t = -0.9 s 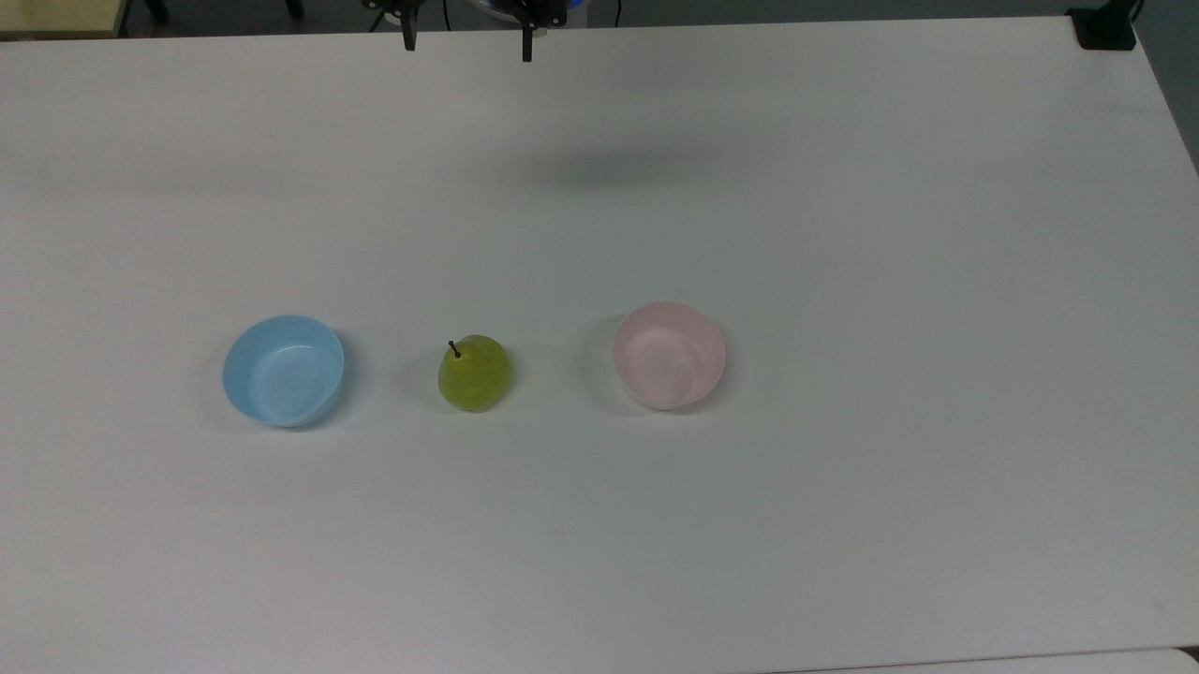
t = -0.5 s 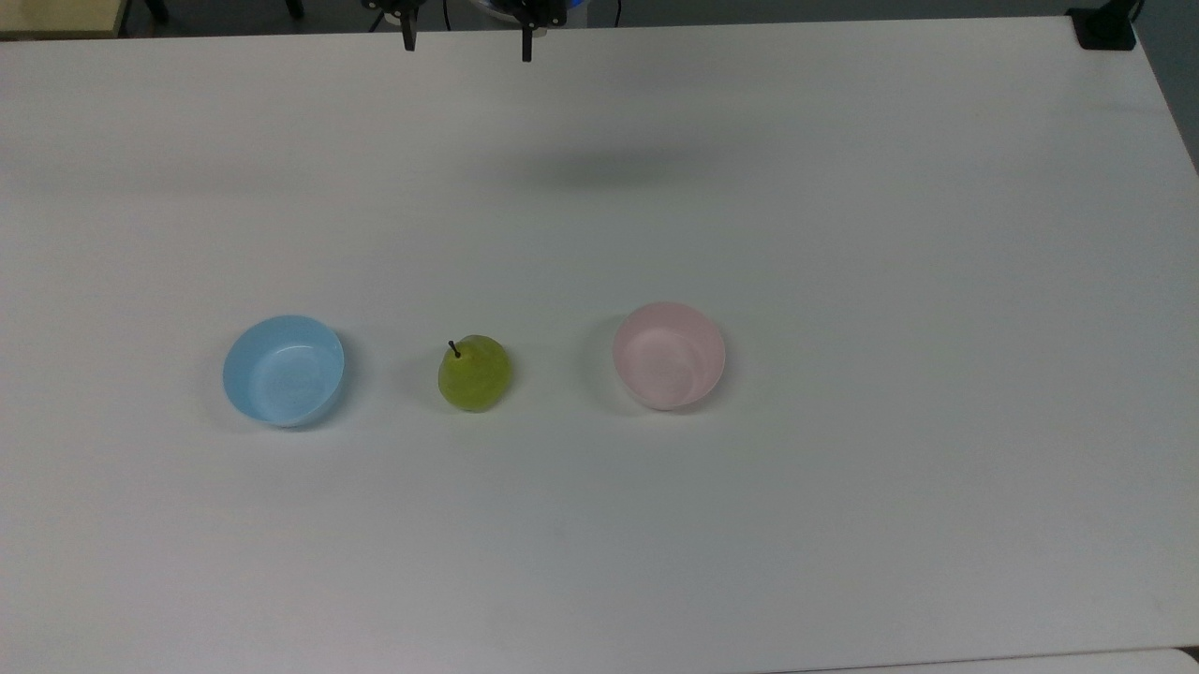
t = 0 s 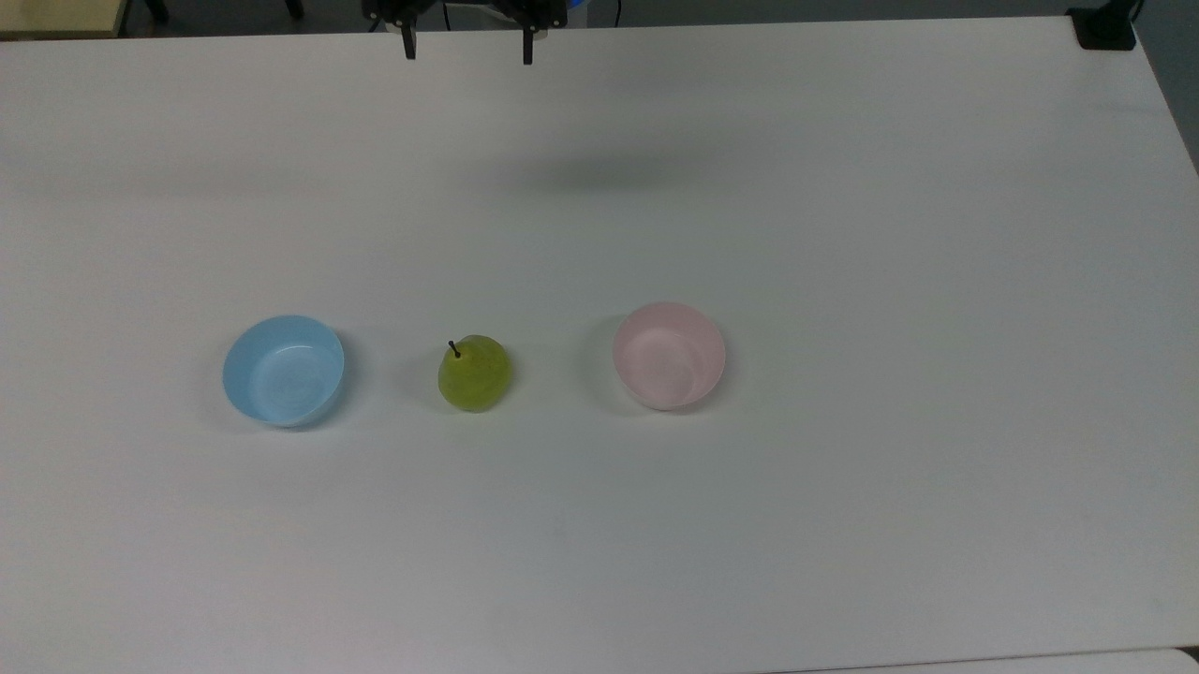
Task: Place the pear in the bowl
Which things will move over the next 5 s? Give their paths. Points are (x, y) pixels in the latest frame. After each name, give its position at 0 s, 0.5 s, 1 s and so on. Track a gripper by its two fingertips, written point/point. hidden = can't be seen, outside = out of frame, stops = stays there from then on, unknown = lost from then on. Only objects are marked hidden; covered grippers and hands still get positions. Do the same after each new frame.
green pear: (474, 373) (474, 373) (474, 373) (474, 373) (474, 374) (473, 372) (464, 316) (557, 287) (648, 318) (673, 351) (672, 359)
gripper: (420, 55)/(523, 60) (417, 153)/(519, 153) (434, 294)/(528, 293) (442, 360)/(529, 357) (444, 378)/(513, 375) (445, 379)/(509, 377) (422, 317)/(492, 317) (532, 279)/(604, 280) (631, 322)/(699, 320) (649, 361)/(712, 357) (641, 363)/(711, 359)

